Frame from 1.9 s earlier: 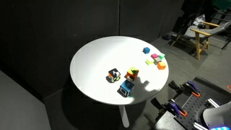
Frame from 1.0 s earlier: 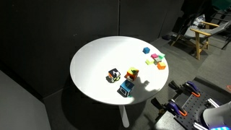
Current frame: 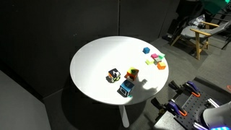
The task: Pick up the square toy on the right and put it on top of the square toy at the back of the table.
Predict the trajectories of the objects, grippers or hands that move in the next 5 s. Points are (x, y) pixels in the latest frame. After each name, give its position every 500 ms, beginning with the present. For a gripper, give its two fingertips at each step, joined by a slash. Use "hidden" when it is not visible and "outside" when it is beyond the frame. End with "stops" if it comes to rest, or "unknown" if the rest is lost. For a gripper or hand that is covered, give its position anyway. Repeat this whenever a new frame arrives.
gripper: (178, 36)/(169, 41) (165, 39)/(157, 45) (156, 44)/(150, 50) (151, 46)/(146, 51) (151, 47)/(146, 53) (147, 52)/(142, 58) (142, 59)/(137, 65) (138, 63)/(133, 69) (135, 64)/(130, 69) (134, 66)/(129, 72) (134, 67)/(129, 73)

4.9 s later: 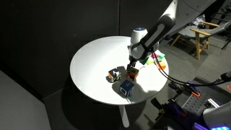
orange and yellow soft cube: (132, 74) (133, 74) (132, 73) (131, 71) (128, 68) (125, 66) (122, 67) (119, 68) (116, 68) stops
gripper: (134, 67)/(129, 73) (135, 68)/(130, 74) (135, 69)/(131, 72) (132, 67)/(129, 70) (130, 64)/(126, 66) (126, 62)/(123, 64) (124, 62)/(120, 64) (121, 63)/(117, 66) (118, 64)/(114, 66) stops

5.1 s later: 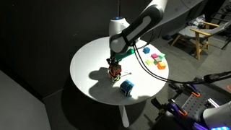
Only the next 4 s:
gripper: (117, 65)/(113, 67) (119, 64)/(110, 68) (119, 64)/(110, 68) (121, 63)/(112, 67) (123, 62)/(114, 66) (128, 62)/(120, 66) (135, 60)/(126, 64) (144, 55)/(135, 59) (149, 50)/(139, 55)

